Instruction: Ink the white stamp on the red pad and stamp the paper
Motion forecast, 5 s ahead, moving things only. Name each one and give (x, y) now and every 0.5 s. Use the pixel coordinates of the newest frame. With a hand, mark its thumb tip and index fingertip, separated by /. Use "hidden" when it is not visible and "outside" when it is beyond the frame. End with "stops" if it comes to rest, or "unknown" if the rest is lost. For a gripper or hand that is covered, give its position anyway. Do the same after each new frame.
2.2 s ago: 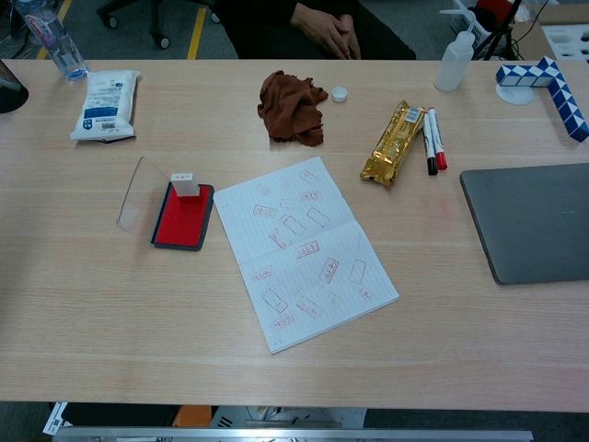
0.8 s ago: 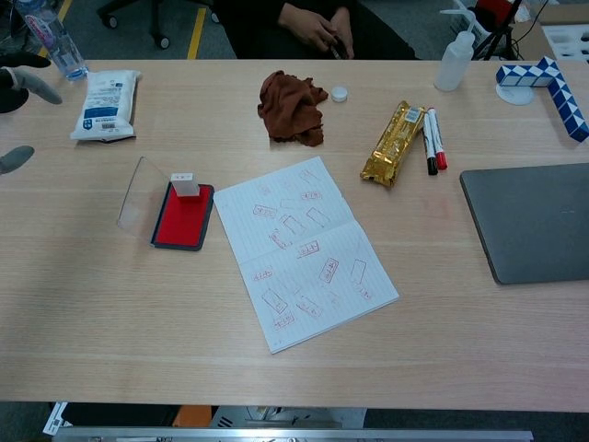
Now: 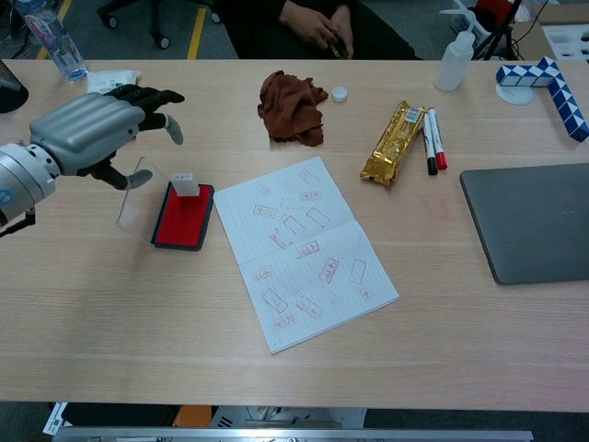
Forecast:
robot hand: (150, 174)/(179, 143) (170, 187)/(195, 160) (175, 192)/(198, 167) (178, 193)/(199, 171) (182, 195)/(200, 175) (174, 199)/(192, 176) (181, 197)/(196, 176) (182, 193)/(198, 174) (179, 192)/(195, 174) (180, 190)/(193, 176) (180, 187)/(192, 177)
human hand on the left: (336, 29)/(337, 43) (336, 30)/(336, 44) (335, 34)/(336, 47) (334, 36)/(335, 49) (331, 37)/(332, 50) stops

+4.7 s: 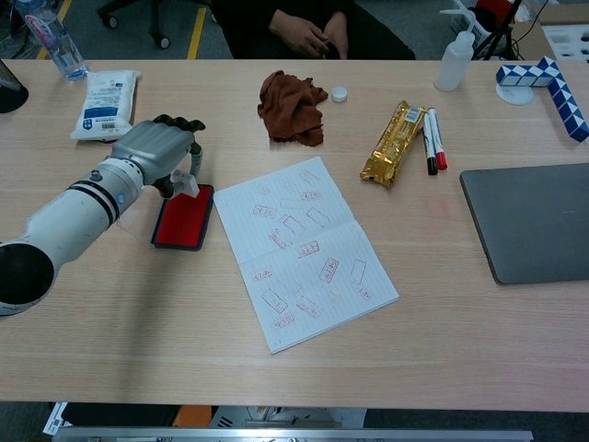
white stamp: (185, 184) (186, 184) (180, 193) (178, 200) (181, 200) (185, 198) (197, 196) (214, 202) (229, 215) (237, 223) (241, 228)
robot hand: (180, 188)/(192, 177) (180, 187)/(192, 177) (173, 195)/(186, 187) (173, 201)/(185, 195) (176, 201)/(188, 196) (181, 200)/(193, 195) (191, 196)/(203, 192) (206, 200)/(218, 195) (222, 214)/(235, 208) (230, 219)/(243, 214) (234, 227)/(248, 222)
human hand on the left: (327, 39)/(328, 51) (327, 39)/(328, 51) (327, 39)/(328, 50) (325, 38)/(326, 48) (325, 38)/(325, 48) (329, 37)/(328, 48) (339, 35)/(333, 48) (339, 36)/(331, 48) (329, 38)/(323, 49) stops
human hand on the right: (325, 38)/(341, 58) (325, 38)/(341, 58) (325, 38)/(341, 58) (324, 38)/(340, 58) (324, 38)/(340, 58) (328, 37)/(342, 58) (336, 35)/(343, 57) (338, 36)/(341, 57) (329, 41)/(335, 57) stops

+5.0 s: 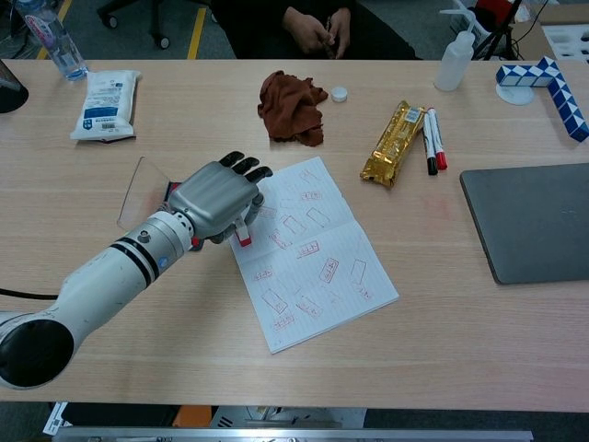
white stamp: (241, 228) (242, 229) (242, 229) (242, 229) (230, 221) (201, 235) (183, 252) (187, 261) (191, 263) stops
robot hand: (234, 227)/(248, 222) (236, 229)/(249, 223) (236, 229)/(249, 224) (236, 229)/(248, 224) (223, 220)/(236, 216) (194, 236)/(207, 231) (176, 255)/(189, 249) (180, 263)/(193, 258) (183, 264)/(196, 257) (186, 266)/(205, 253) (180, 248)/(208, 223)

